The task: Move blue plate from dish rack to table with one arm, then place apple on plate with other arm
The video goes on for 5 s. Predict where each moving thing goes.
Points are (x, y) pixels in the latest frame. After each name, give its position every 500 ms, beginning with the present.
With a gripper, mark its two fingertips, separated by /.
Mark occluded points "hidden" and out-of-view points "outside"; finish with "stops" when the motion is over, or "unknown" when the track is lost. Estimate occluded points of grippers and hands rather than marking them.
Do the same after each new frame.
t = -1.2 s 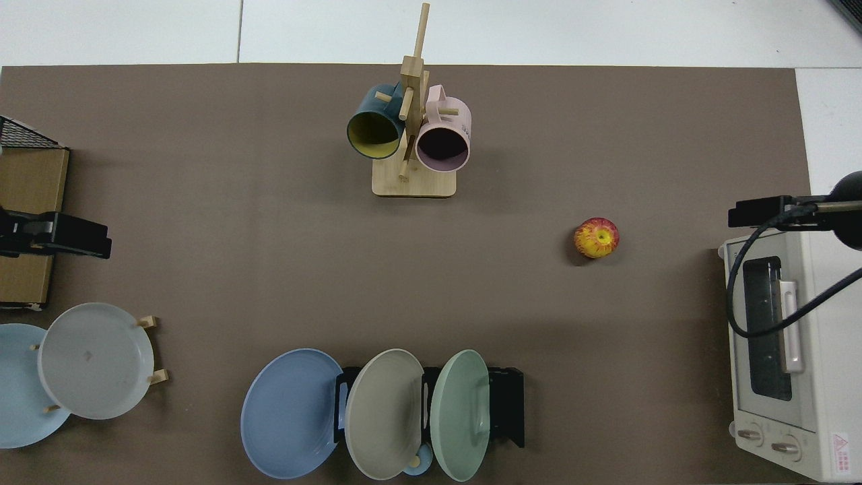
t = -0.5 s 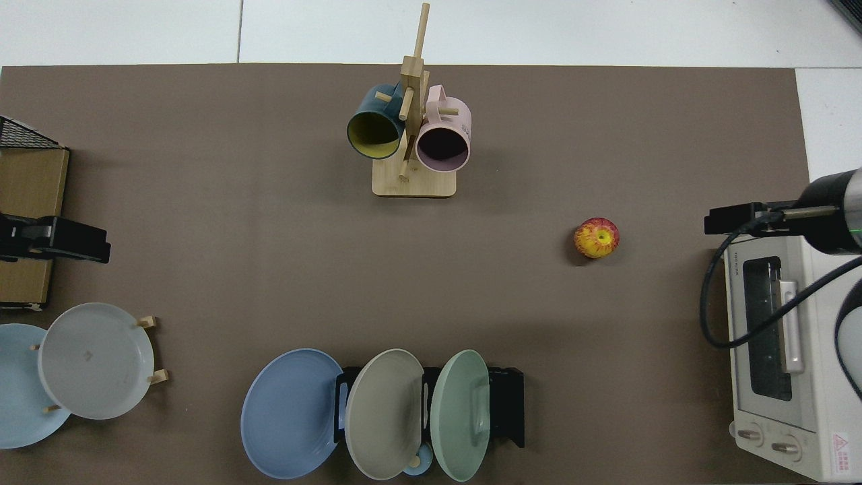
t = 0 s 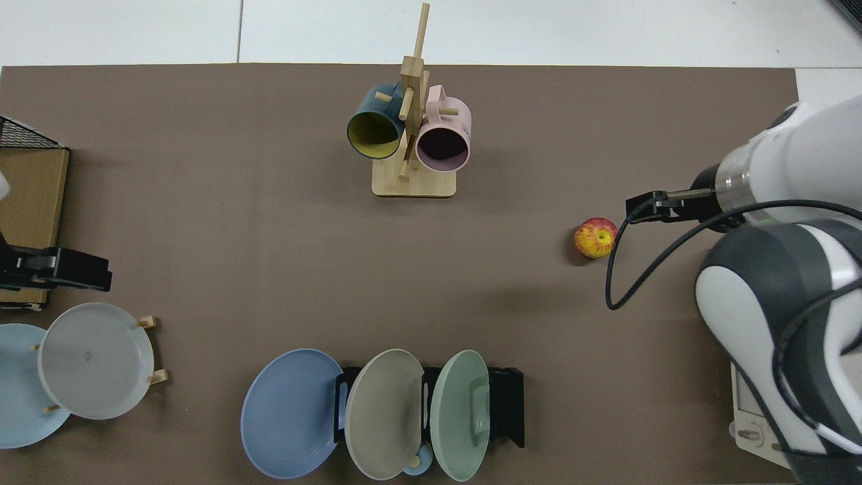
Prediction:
blue plate: (292, 412) (292, 412) (292, 412) (292, 412) (292, 412) (298, 408) (282, 377) (290, 308) (344, 275) (401, 252) (429, 261)
red-yellow apple: (595, 238) (595, 238) (595, 238) (595, 238) (595, 238) (599, 235) (617, 229) (631, 228) (629, 230) (625, 230) (614, 234)
robot's left gripper: (103, 283)/(19, 283) (159, 322)/(84, 320) (255, 374)/(192, 373) (269, 397)/(218, 394) (280, 402)/(245, 399) (274, 400)/(266, 399) (245, 375)/(237, 375) (254, 296)/(246, 296) (335, 241)/(330, 243) (367, 244)/(362, 245) (399, 255)/(393, 255)
robot's right gripper: (697, 216)/(633, 217) (655, 200)/(599, 203) (626, 214)/(576, 216) (614, 225)/(568, 227) (610, 231)/(572, 233) (611, 228)/(573, 229) (637, 214)/(593, 216) (654, 216)/(607, 218) (648, 216)/(601, 219) (648, 216)/(600, 219) (632, 221)/(585, 224)

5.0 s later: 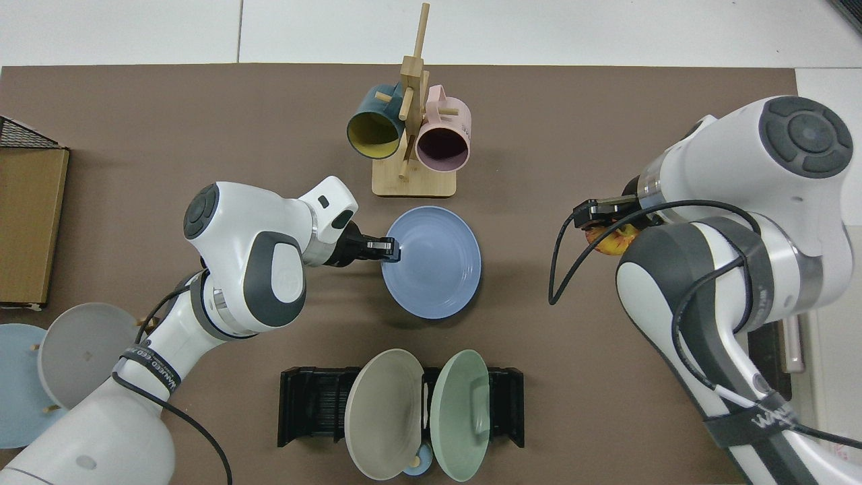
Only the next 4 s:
red-yellow apple: (613, 234) (596, 241) (547, 247) (475, 265) (444, 270) stops
robot's left gripper: (398, 254)/(392, 254) (388, 250)/(365, 249) (292, 232)/(262, 229) (175, 227)/(108, 220) (148, 239)/(71, 230) (137, 237)/(60, 231) stops
robot's right gripper: (631, 222)/(585, 224) (612, 228)/(567, 231) (557, 236)/(514, 238) (487, 255)/(446, 254) (461, 260)/(422, 259) (464, 252)/(416, 250) (519, 210)/(467, 215) (662, 184)/(606, 196) (730, 216)/(666, 227)

